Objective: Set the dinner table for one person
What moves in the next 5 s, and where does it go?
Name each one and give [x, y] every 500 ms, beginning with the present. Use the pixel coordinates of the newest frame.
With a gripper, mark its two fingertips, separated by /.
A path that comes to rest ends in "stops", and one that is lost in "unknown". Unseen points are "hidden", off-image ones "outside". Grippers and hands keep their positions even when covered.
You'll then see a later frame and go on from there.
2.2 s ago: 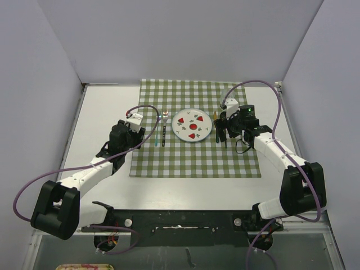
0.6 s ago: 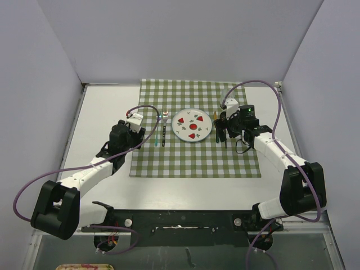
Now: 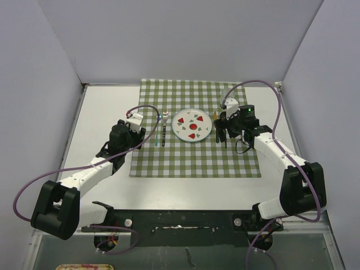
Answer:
robot's left gripper: [128, 131]/[140, 135] [129, 131]/[141, 136] [129, 131]/[141, 136] [120, 129]/[133, 133] [114, 129]/[127, 131] [104, 129]/[117, 130] [102, 129]/[115, 129] [101, 128]/[115, 129] [101, 129]/[116, 129] [102, 128]/[117, 129] [104, 128]/[119, 129]
robot's right gripper: [217, 135]/[233, 126] [217, 135]/[232, 126] [217, 135]/[232, 126] [225, 132]/[242, 125] [232, 128]/[250, 122] [236, 127]/[254, 122] [241, 125]/[260, 122] [245, 124]/[265, 121] stops

